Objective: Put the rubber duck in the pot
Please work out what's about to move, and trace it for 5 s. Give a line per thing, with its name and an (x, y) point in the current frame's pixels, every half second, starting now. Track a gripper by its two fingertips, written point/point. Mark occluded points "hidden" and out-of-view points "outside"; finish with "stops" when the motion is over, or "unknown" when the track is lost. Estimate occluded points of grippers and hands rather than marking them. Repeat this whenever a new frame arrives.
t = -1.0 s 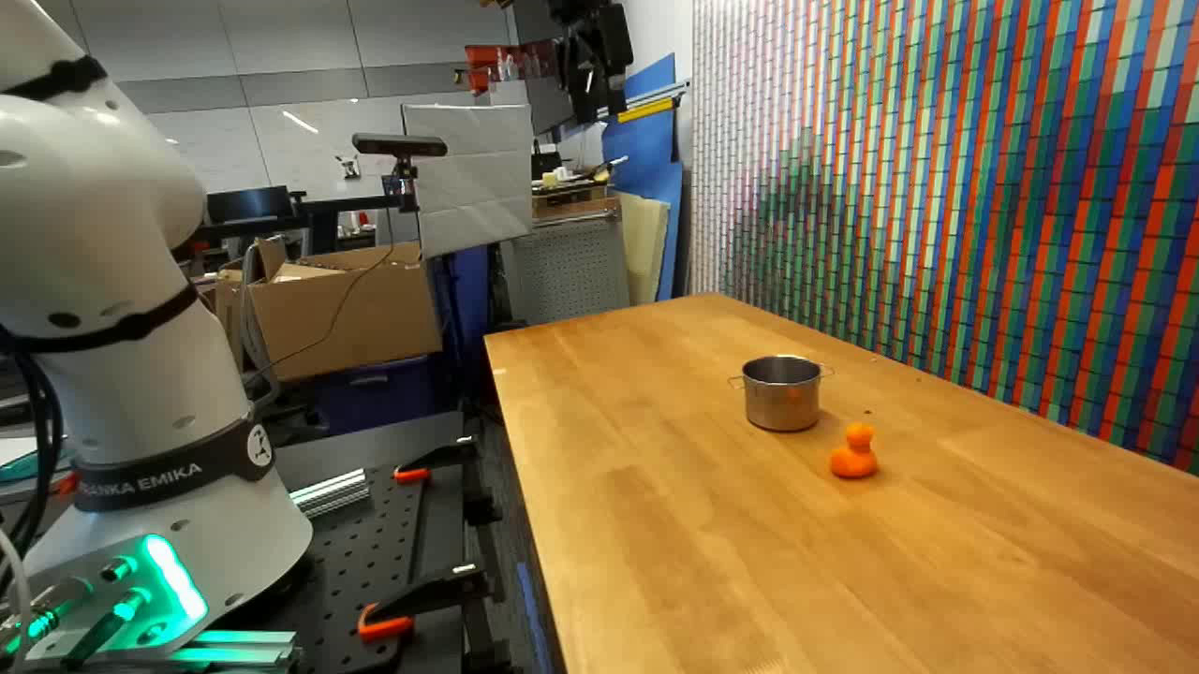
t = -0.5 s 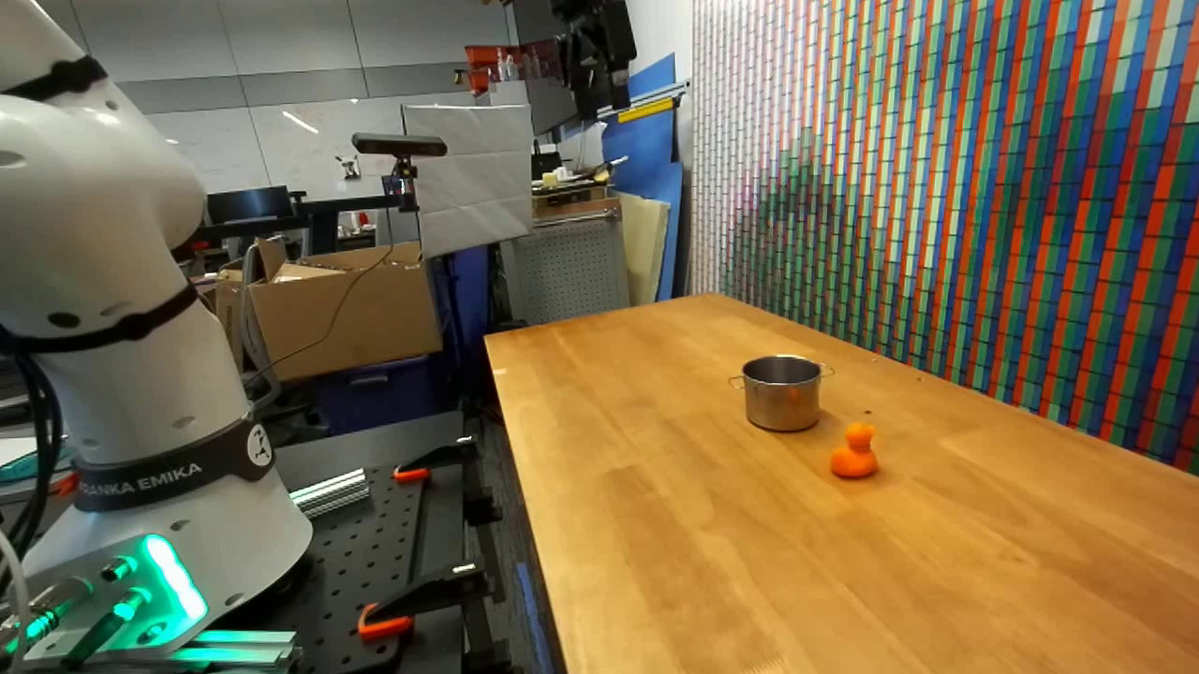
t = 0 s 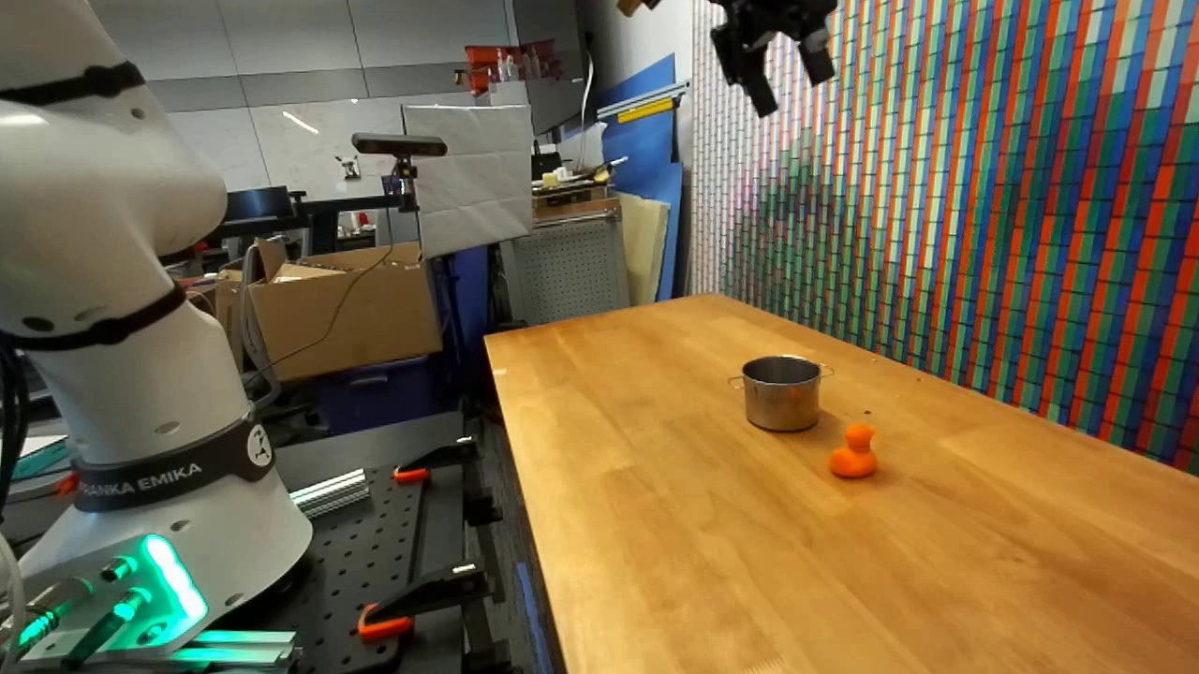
orange rubber duck: (854, 453) (854, 453) (854, 453) (854, 453) (854, 453) (854, 453) (854, 459) (870, 397) (886, 336) (829, 302) (777, 372)
gripper: (830, 79)/(776, 112) (936, 209)/(872, 225) (874, 348)/(830, 333) (859, 418)/(821, 391) (856, 450)/(819, 419) (891, 475)/(848, 441) (879, 481)/(859, 464) (893, 464)/(875, 447) (927, 359)/(907, 349) (850, 320)/(837, 311) (805, 331)/(789, 319)

